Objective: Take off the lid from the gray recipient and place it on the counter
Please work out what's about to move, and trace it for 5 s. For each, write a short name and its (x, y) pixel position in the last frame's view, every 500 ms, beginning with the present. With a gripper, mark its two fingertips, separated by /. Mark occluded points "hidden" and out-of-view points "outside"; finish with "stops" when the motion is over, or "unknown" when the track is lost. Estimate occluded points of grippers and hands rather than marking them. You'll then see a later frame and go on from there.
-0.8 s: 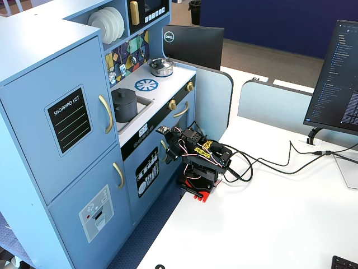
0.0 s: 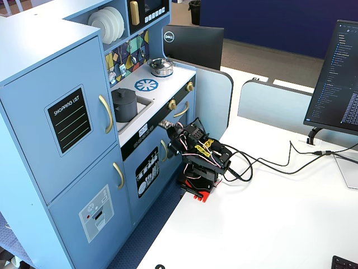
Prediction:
gray pot lid: (123, 96) (123, 96) (123, 96) (123, 96) (123, 96) (123, 95) (121, 89) (147, 75) (160, 85) (159, 90) (158, 92)
black robot gripper: (167, 159)/(169, 157) (144, 108)/(148, 103) (129, 100)/(136, 94) (121, 98)/(130, 91) (118, 96)/(124, 91) (115, 93)/(119, 90) (116, 86)/(119, 84) (144, 71)/(148, 69) (157, 82)/(161, 81) (155, 88)/(159, 86) (153, 88)/(160, 85)

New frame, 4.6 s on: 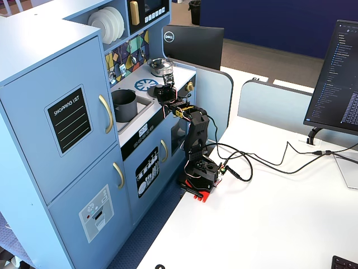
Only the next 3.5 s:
black robot gripper: (155, 89)/(159, 87) (152, 87)/(160, 85) (150, 85)/(162, 82) (147, 83)/(163, 79) (151, 98)/(160, 96) (164, 152)/(167, 150) (166, 165)/(168, 164) (166, 166)/(168, 164)

